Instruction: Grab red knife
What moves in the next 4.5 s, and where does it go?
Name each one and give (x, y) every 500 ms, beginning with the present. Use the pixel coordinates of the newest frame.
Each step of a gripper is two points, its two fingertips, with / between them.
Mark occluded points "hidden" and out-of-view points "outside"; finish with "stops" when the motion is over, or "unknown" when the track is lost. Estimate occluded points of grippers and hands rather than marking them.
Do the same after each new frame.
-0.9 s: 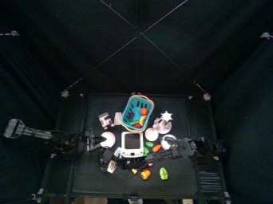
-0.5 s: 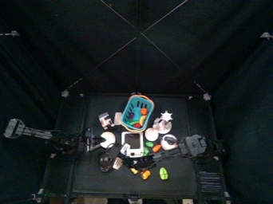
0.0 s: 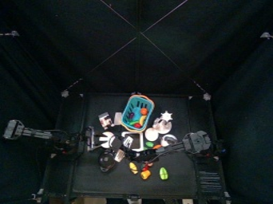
robot's left gripper: (107, 136)/(107, 143) (101, 121)/(103, 129) (93, 111)/(98, 117) stops
robot's right gripper: (111, 149)/(117, 139) (107, 140)/(113, 131) (100, 131)/(107, 123) (97, 127)/(103, 120) (98, 126)/(104, 119) (98, 125)/(104, 119) (100, 122)/(102, 120) (101, 123)/(102, 122) (102, 125)/(103, 125) (104, 127)/(105, 126)

